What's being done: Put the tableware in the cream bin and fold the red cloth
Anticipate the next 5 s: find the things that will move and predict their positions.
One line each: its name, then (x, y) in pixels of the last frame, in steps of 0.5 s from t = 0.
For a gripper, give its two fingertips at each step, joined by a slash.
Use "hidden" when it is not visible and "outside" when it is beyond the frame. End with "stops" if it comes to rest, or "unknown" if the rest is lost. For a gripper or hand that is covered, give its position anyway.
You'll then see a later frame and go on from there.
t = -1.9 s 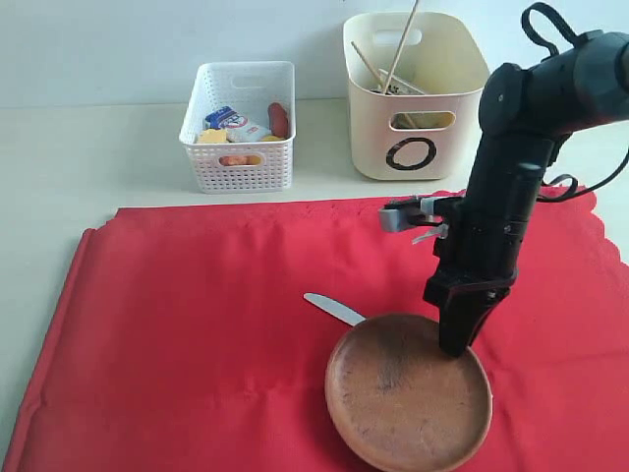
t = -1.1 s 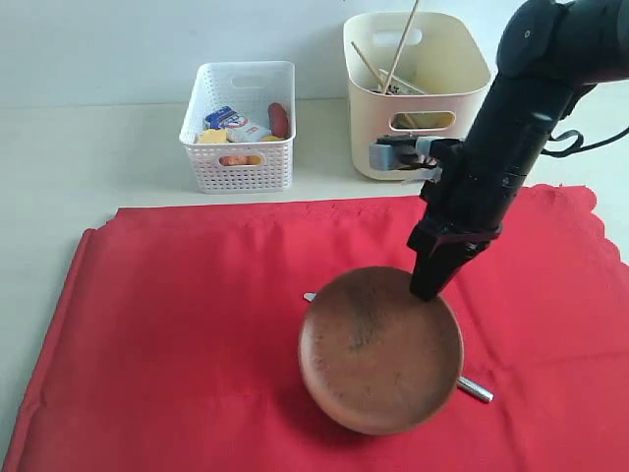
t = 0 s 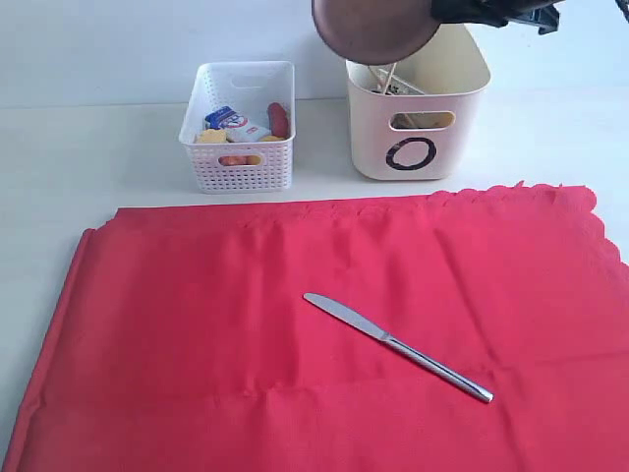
brown wooden plate: (375, 14) (413, 37) (418, 110) stops
robot's right gripper: (433, 10)/(438, 13) (464, 35)/(470, 37) (448, 48)/(480, 59) (471, 11)/(508, 14) (472, 72)/(509, 75) (460, 113)/(495, 116) (488, 83)/(528, 84) (436, 120)/(472, 116) (330, 171)/(365, 157) (303, 274)/(339, 247) (301, 335)/(334, 298)

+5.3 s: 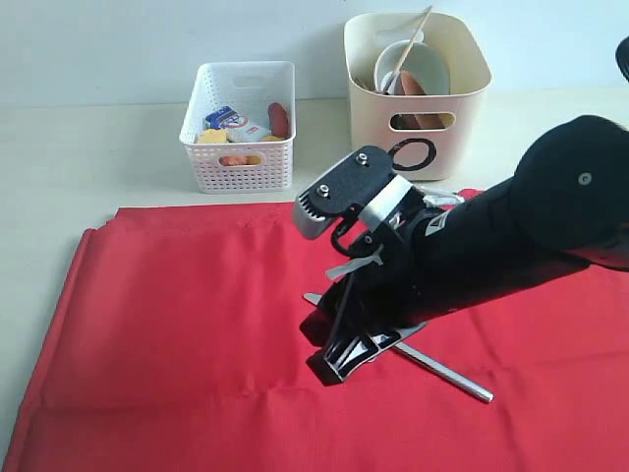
silver table knife: (398, 347) (398, 347) (398, 347) (398, 347) (398, 347) (391, 350) (385, 321) (364, 220) (342, 98) (384, 49) (387, 39)
robot's right gripper: (303, 337)/(337, 300) (325, 357)/(353, 315) (342, 353)/(370, 314) (355, 357)/(382, 319) (372, 368)/(397, 333) (380, 352)/(387, 343) (371, 318)/(378, 310) (343, 260)/(352, 254) (335, 104)/(345, 98) (389, 48)/(398, 44) (387, 11)/(396, 8)

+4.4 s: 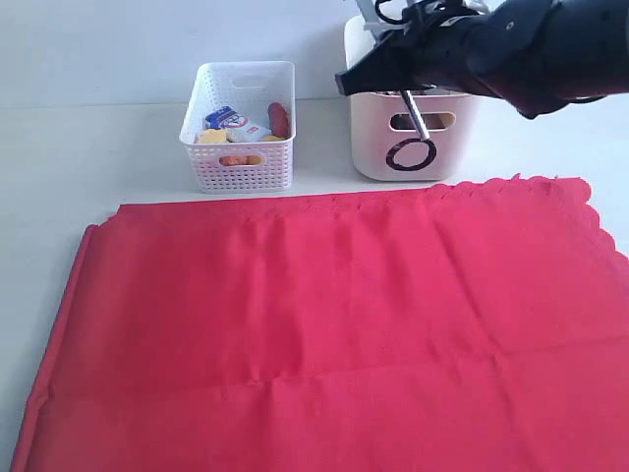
silver table knife: (383, 51) (387, 41) (390, 31) (399, 63) (443, 106) stops
robot's right gripper: (378, 53)/(388, 49) (390, 12)/(400, 9) (379, 22)/(388, 19) (387, 40)/(396, 37) (373, 44)/(419, 32) (348, 10)/outside (374, 26)/(375, 26) (428, 71)/(428, 71) (478, 84)/(479, 84) (527, 144)/(528, 144) (487, 159)/(487, 159)

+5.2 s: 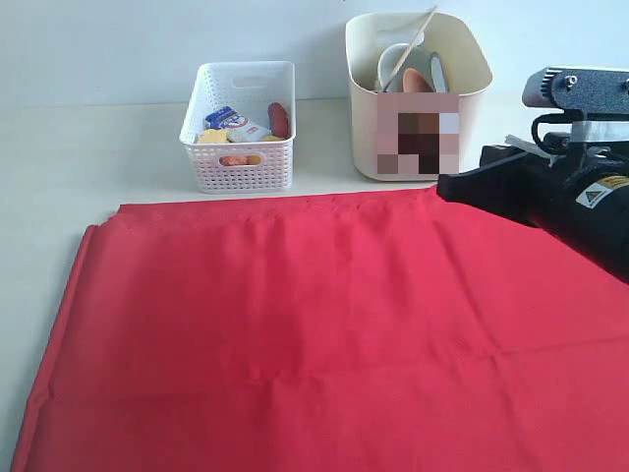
red scalloped cloth: (340, 341) (340, 341) (340, 341) (340, 341) (340, 341) (340, 341) (340, 341) (340, 341) (340, 341) (335, 341) (313, 338)
robot's left gripper: outside outside outside outside outside outside outside outside/(58, 257) (29, 290)/(100, 286) (92, 301)/(155, 306) (123, 305)/(126, 306)
robot's right gripper: (484, 157)/(485, 157) (478, 151)/(479, 151) (495, 127)/(496, 127) (490, 140)/(491, 140) (456, 207)/(456, 207) (448, 256)/(448, 256) (443, 267)/(443, 266) (443, 267)/(443, 266) (443, 267)/(443, 266) (443, 267)/(443, 266) (445, 271)/(446, 271)

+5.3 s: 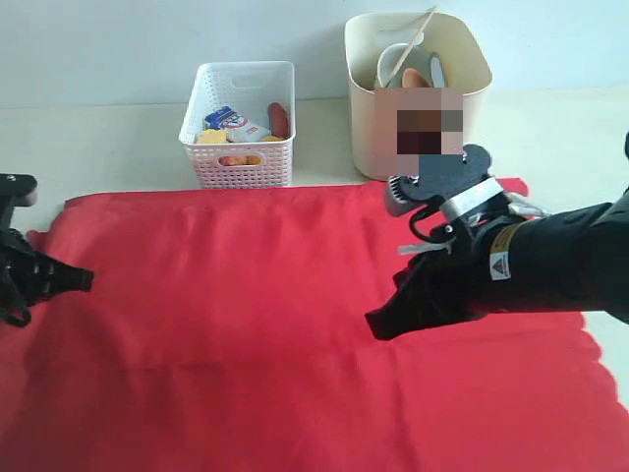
red scalloped cloth: (299, 336) (292, 333) (284, 329) (278, 329) (252, 327) (247, 327) (244, 327) (240, 323) (243, 319) (256, 325) (276, 331)
robot's left gripper: (58, 289)/(62, 289) (33, 275)/(38, 275) (67, 232)/(72, 233) (65, 241)/(69, 241) (36, 235)/(41, 235) (36, 235)/(41, 235) (37, 235)/(42, 235) (101, 233)/(105, 234) (236, 217)/(241, 218) (284, 235)/(289, 236) (295, 219)/(299, 220)
robot's right gripper: (403, 284)/(403, 284) (367, 326)/(367, 326) (355, 383)/(355, 382) (339, 386)/(339, 386) (267, 410)/(267, 410) (270, 384)/(271, 384) (327, 397)/(327, 397) (315, 394)/(315, 394) (311, 395)/(311, 394) (309, 394)/(309, 394) (371, 344)/(371, 344)

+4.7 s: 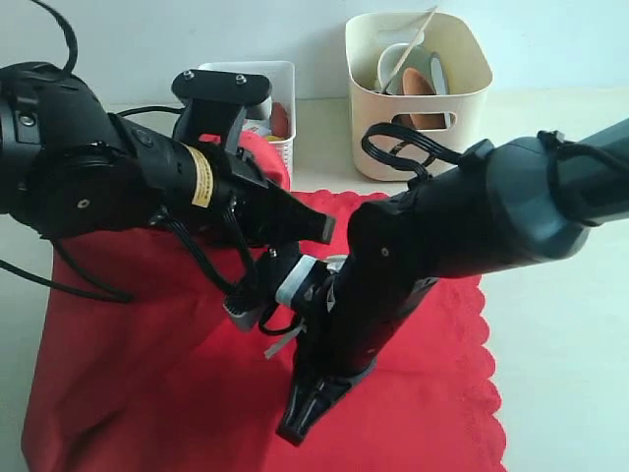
red scalloped cloth: (263, 328) (285, 332) (289, 336) (292, 340) (293, 340) (293, 340) (290, 339) (288, 339) (289, 338) (307, 336) (314, 336)
robot's left gripper: (289, 227)/(294, 228) (291, 224)/(295, 225) (286, 220)/(305, 224) (353, 175)/(413, 192) (165, 177)/(168, 178) (100, 269)/(102, 270) (82, 277)/(138, 277) (96, 304)/(148, 299) (140, 289)/(143, 289) (288, 259)/(290, 260) (356, 344)/(395, 372)
robot's right gripper: (310, 390)/(311, 389) (419, 330)/(420, 330) (428, 370)/(429, 370) (427, 371)/(427, 371) (427, 370)/(427, 370) (427, 371)/(427, 371) (423, 370)/(423, 370) (419, 368)/(419, 368) stops

